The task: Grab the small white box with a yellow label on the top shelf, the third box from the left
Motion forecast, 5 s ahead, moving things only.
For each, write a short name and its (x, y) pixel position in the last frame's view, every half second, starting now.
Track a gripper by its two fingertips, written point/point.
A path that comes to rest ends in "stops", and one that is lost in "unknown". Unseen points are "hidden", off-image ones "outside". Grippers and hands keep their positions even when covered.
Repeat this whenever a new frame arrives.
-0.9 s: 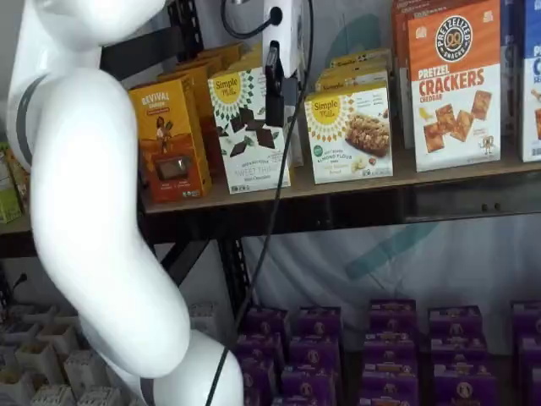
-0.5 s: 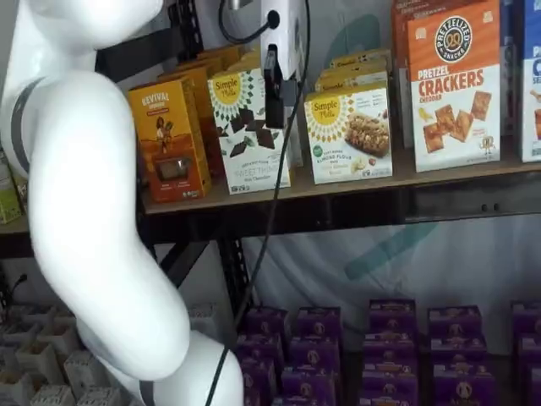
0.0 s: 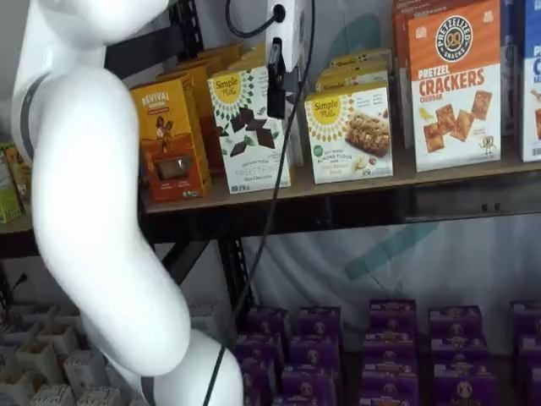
gripper: (275, 116)/(288, 92) (292, 108)/(303, 82) (309, 115)/(318, 89) (312, 120)/(321, 96) (315, 122)/(323, 100) (316, 124)/(324, 104) (317, 125)/(325, 106) (320, 126)/(327, 107) (322, 124)/(330, 109) stops

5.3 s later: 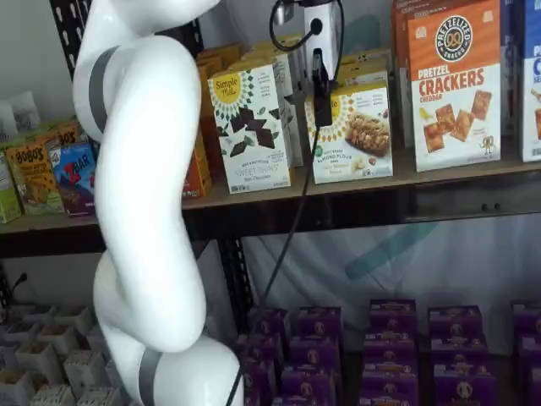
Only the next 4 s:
white and yellow almond flour bar box: (349, 133) (349, 133) (349, 133) (349, 134) (349, 134) (345, 136) (335, 141) (325, 150) (319, 155)
gripper: (323, 124)/(330, 108) (323, 125)/(329, 111) (324, 125)/(328, 114) (324, 124)/(328, 117) (325, 124)/(328, 117) (323, 123)/(326, 118) (311, 125)/(314, 119) (299, 135)/(303, 128) (287, 141)/(291, 135)

